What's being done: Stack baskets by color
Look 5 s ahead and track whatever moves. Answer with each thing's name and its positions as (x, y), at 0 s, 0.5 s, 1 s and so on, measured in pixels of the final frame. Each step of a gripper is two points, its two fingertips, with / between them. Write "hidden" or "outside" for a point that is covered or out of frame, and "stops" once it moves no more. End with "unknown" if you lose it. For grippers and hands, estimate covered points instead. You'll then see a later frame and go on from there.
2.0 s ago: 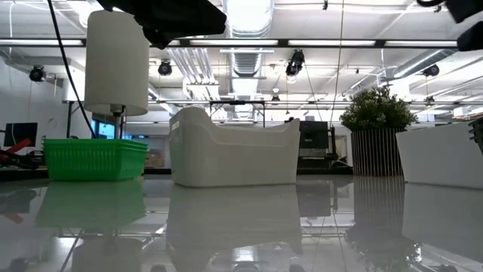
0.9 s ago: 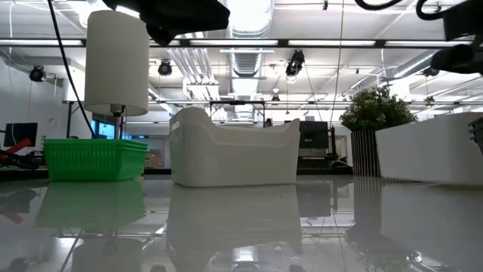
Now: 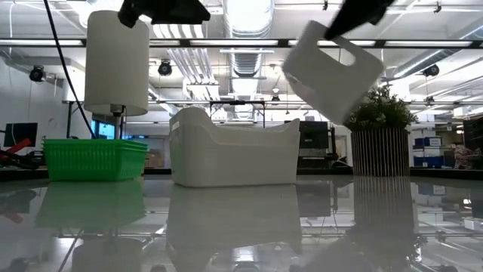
white plastic basket with handles: (332, 73) (257, 66) (240, 94) (236, 107) (233, 112) (232, 114) (232, 114) (227, 112) (228, 67) (230, 8) (217, 3)
robot's left gripper: (201, 20)/(207, 17) outside outside outside outside (203, 53)/(203, 53) (204, 68)/(193, 68) (206, 100)/(193, 106) (203, 92)/(203, 92) outside outside
robot's right gripper: (331, 33)/(331, 33) (264, 33)/(264, 33) (244, 56)/(244, 57) (259, 35)/(261, 37) (338, 10)/(335, 15) (356, 24)/(351, 30) (356, 28)/(351, 33) (355, 29)/(350, 35) (355, 29)/(351, 35) (350, 29)/(343, 33) (348, 25)/(339, 28)

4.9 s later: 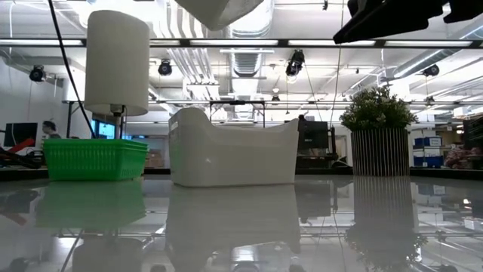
white plastic basket with handles: (219, 3) (210, 1) hidden hidden hidden (68, 0) (119, 1) (149, 2) (181, 17) (228, 48) (261, 80)
robot's left gripper: outside outside outside outside outside outside outside outside outside outside (151, 0)/outside
robot's right gripper: (345, 29)/(338, 31) outside outside outside outside outside outside outside outside (260, 36)/(260, 36) (254, 60)/(254, 60)

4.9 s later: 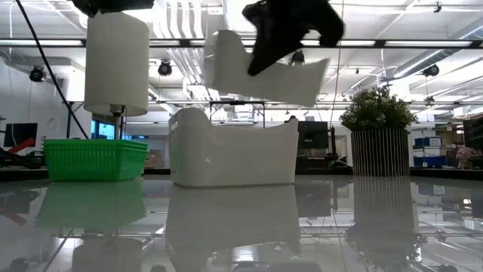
white plastic basket with handles: (266, 74) (241, 104) (232, 125) (230, 133) (230, 133) (230, 133) (237, 135) (245, 138) stops
stack of nested white baskets: (231, 152) (233, 152) (231, 152) (230, 153) (230, 153) (230, 153) (237, 153) (245, 154) stops
robot's left gripper: (152, 3)/outside outside outside (148, 1)/outside (164, 7)/outside (217, 49)/(221, 42) (264, 114)/(264, 114) (253, 116)/(253, 116) (235, 88)/(235, 88) (194, 83)/(194, 83) (163, 60)/(163, 60)
robot's right gripper: (261, 61)/(261, 61) (241, 81)/(241, 81) (234, 97)/(234, 97) (245, 83)/(240, 84) (288, 50)/(284, 52) (314, 45)/(312, 46) (332, 41)/(329, 42) (317, 65)/(315, 65) (287, 110)/(287, 109) (281, 97)/(281, 97) (311, 80)/(310, 80)

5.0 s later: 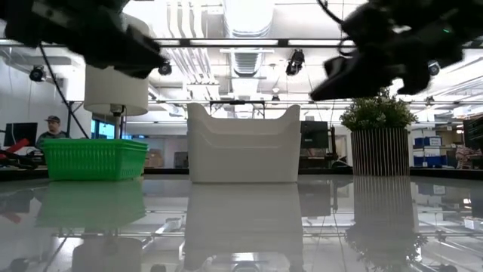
robot's left gripper: (163, 60)/(163, 60) (122, 69)/(122, 69) (110, 62)/(110, 62) (110, 60)/(110, 60) (110, 63)/(110, 63) stops
robot's right gripper: (311, 80)/(310, 80) (363, 57)/(361, 58) (388, 61)/(386, 61) (388, 67)/(386, 67) (387, 67)/(386, 67) (387, 65)/(385, 65) stops

